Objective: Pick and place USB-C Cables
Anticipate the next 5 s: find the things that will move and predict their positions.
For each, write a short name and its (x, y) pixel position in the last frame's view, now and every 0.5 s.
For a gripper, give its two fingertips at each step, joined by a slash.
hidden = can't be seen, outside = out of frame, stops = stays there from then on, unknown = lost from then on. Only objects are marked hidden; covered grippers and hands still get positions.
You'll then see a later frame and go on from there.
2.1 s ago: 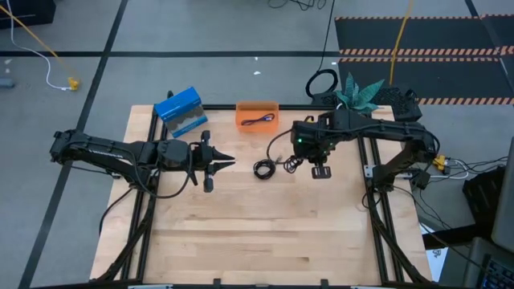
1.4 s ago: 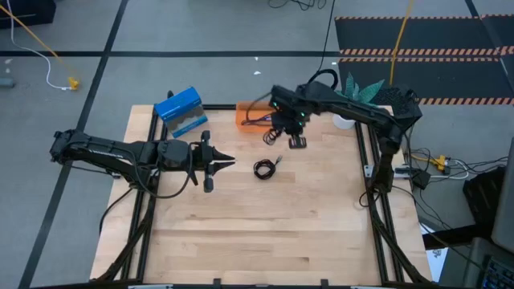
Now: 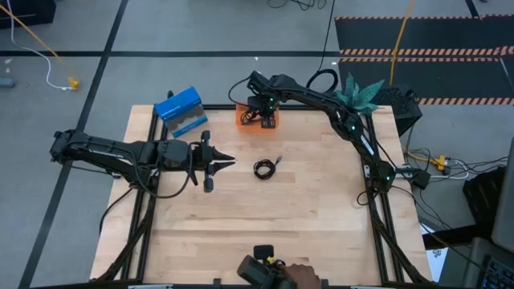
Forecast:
robot's left gripper: (235, 159)/(236, 162) (235, 159)/(236, 162) (235, 159)/(236, 162) (235, 159)/(236, 162) (238, 159)/(238, 162) (263, 162)/(263, 166) (269, 165)/(270, 168) (267, 163)/(268, 172) (261, 154)/(261, 164) (261, 146)/(261, 156) (266, 156)/(266, 165)
robot's right gripper: (262, 116)/(262, 115) (263, 120)/(263, 119) (263, 120)/(263, 115) (270, 128)/(271, 122) (292, 164)/(293, 158) (306, 177)/(306, 171) stops

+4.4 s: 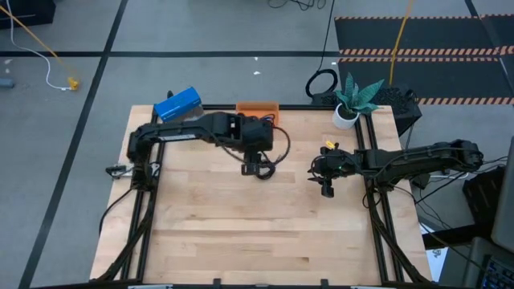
black coiled cable: (265, 169) (265, 169) hidden hidden hidden hidden hidden (262, 159) (256, 145) (247, 134) (240, 123)
robot's left gripper: (261, 144)/(261, 155) (264, 154)/(264, 163) (268, 163)/(269, 172) (265, 170)/(266, 178) (265, 172)/(266, 180) (265, 173)/(265, 179) (263, 173)/(263, 175) (262, 161)/(262, 163) (257, 148)/(257, 150) (247, 141)/(246, 143) (234, 130)/(234, 133)

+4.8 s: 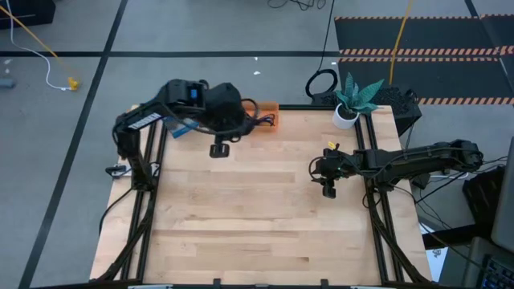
black coiled cable: (242, 127) (239, 116) (233, 97) (226, 78) (240, 78) (259, 96) (264, 110) (265, 113) (264, 116) stops
robot's left gripper: (239, 135)/(239, 136) (233, 127)/(233, 129) (225, 102)/(226, 104) (219, 81)/(220, 83) (238, 89)/(239, 91) (256, 108)/(256, 110) (260, 119)/(261, 120) (263, 120)/(263, 122) (258, 117)/(259, 125) (257, 109)/(258, 118) (236, 128)/(237, 132)
robot's right gripper: (311, 180)/(311, 174) (311, 180)/(311, 174) (311, 180)/(311, 174) (311, 180)/(311, 174) (311, 180)/(311, 174) (311, 180)/(311, 174) (311, 181)/(312, 175) (313, 182)/(313, 176) (312, 181)/(313, 175) (303, 177)/(302, 170) (299, 172)/(299, 165)

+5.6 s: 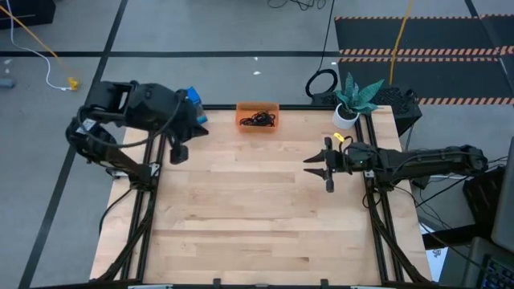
robot's left gripper: (209, 132)/(209, 133) (210, 147)/(210, 148) (221, 161)/(221, 161) (220, 163)/(220, 163) (213, 165)/(213, 166) (208, 165)/(208, 166) (207, 165)/(207, 166) (207, 165)/(207, 165) (207, 165)/(207, 165) (207, 169)/(207, 169) (207, 179)/(207, 179)
robot's right gripper: (304, 169)/(304, 162) (306, 160)/(306, 158) (308, 157)/(308, 157) (310, 163)/(310, 163) (314, 161)/(314, 161) (318, 159)/(318, 159) (323, 160)/(323, 160) (323, 161)/(323, 161) (322, 169)/(322, 169) stops

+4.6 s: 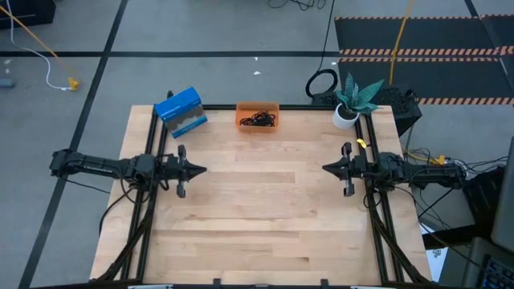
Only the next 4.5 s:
robot's left gripper: (207, 170)/(207, 170) (206, 181)/(206, 181) (199, 181)/(199, 181) (201, 176)/(201, 177) stops

